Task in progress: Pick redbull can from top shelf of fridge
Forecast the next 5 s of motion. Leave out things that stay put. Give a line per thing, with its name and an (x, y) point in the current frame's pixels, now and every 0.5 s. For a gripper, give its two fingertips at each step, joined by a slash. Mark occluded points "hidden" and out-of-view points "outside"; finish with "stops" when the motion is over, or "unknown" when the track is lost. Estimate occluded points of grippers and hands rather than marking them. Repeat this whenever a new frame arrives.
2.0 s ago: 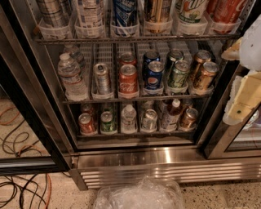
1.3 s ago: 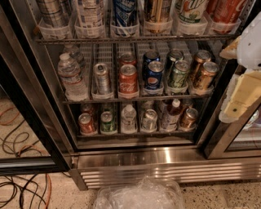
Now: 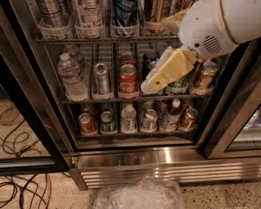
robot gripper: (145, 90)/(162, 22) (122, 95)/(140, 27) (99, 100)/(118, 31) (70, 107)/(99, 38) (42, 113)/(84, 41) (36, 109)/(83, 39) (17, 98)/(80, 33) (0, 91)/(63, 31) (0, 90)/(46, 34) (0, 82)/(49, 35) (14, 69)/(80, 45)

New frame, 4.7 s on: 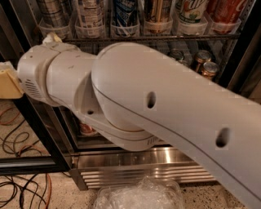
robot gripper: (0, 80)/(51, 35) (21, 63)/(94, 50) (38, 64)/(117, 65) (46, 66)/(124, 72) (39, 53)/(121, 59) (31, 41)/(115, 46) (22, 30)/(107, 35) (12, 20)/(95, 25) (3, 19)/(85, 23) (1, 19)/(82, 20) (2, 20)/(78, 19)

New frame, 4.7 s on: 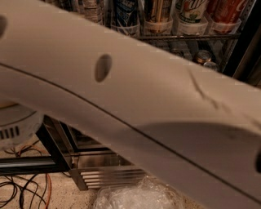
robot gripper: (1, 20)/(82, 19) (2, 20)/(77, 18) (4, 20)/(72, 18) (7, 20)/(68, 18) (13, 20)/(67, 18) (18, 21)/(65, 19) (23, 20)/(66, 18) (27, 19)/(68, 17) (32, 18)/(70, 16) (34, 16)/(72, 13) (36, 15)/(73, 12)

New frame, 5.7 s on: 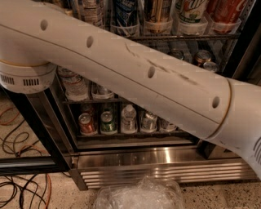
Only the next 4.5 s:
silver Red Bull can: (52, 12) (52, 11) (50, 5) hidden hidden hidden (19, 6) (19, 33) (24, 64) (41, 84)
robot gripper: (39, 15)/(70, 12) (40, 13)/(70, 11) (37, 7)/(65, 4) (27, 3)/(57, 2) (17, 0)/(50, 0) (7, 2)/(40, 1) (0, 7)/(35, 4) (0, 36)/(34, 34) (2, 69)/(39, 68) (17, 88)/(54, 89)

